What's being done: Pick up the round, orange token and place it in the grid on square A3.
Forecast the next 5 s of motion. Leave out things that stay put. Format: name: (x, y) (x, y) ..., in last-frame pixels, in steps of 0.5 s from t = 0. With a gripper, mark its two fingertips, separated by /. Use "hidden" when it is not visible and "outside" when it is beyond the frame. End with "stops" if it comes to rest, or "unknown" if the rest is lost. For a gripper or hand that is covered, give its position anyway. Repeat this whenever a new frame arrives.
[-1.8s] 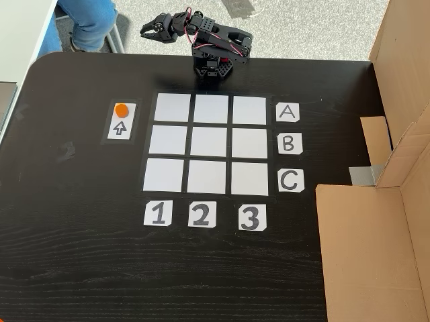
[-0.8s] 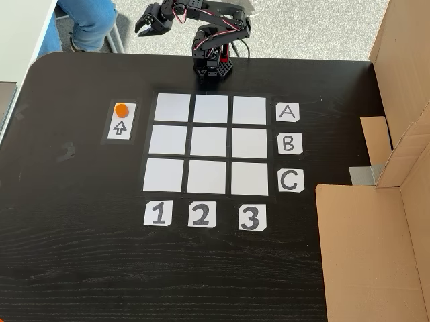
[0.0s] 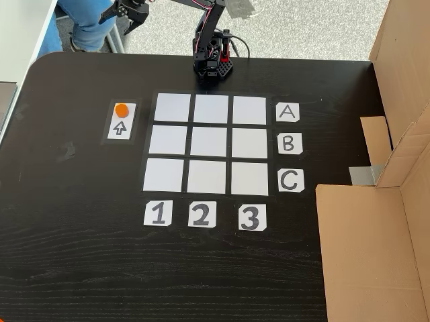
round orange token: (121, 111) (121, 111) (121, 111) (121, 111) (121, 111) (121, 111) (123, 109) (121, 106) (122, 96) (137, 89) (167, 92)
gripper: (123, 35)/(123, 19) (124, 61)/(119, 43) (120, 74)/(112, 56) (125, 93)/(115, 76) (130, 100)/(120, 83) (131, 106)/(122, 90) (132, 108)/(124, 94) (131, 109)/(127, 103) (124, 99)/(120, 93) (144, 87)/(137, 83) (172, 89)/(163, 88)

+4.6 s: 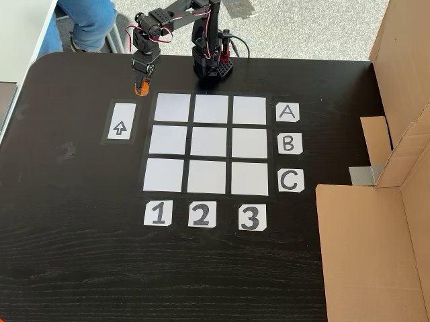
round orange token: (142, 88) (173, 93) (201, 93) (229, 93) (246, 99) (249, 103) (248, 104) stops
gripper: (150, 87)/(142, 84) (180, 89)/(171, 90) (207, 89)/(200, 93) (227, 87)/(224, 93) (241, 93)/(242, 99) (245, 97)/(246, 104) (241, 97)/(242, 106) (236, 96)/(237, 121) (230, 97)/(221, 120) (188, 96)/(156, 90) (126, 40)/(124, 38)

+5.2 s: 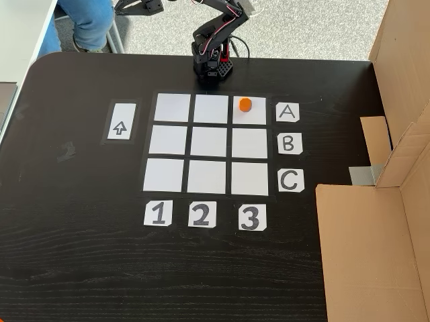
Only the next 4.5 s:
gripper: (118, 17)/(118, 17) (127, 23)/(127, 23) (136, 35)/(136, 35) stops

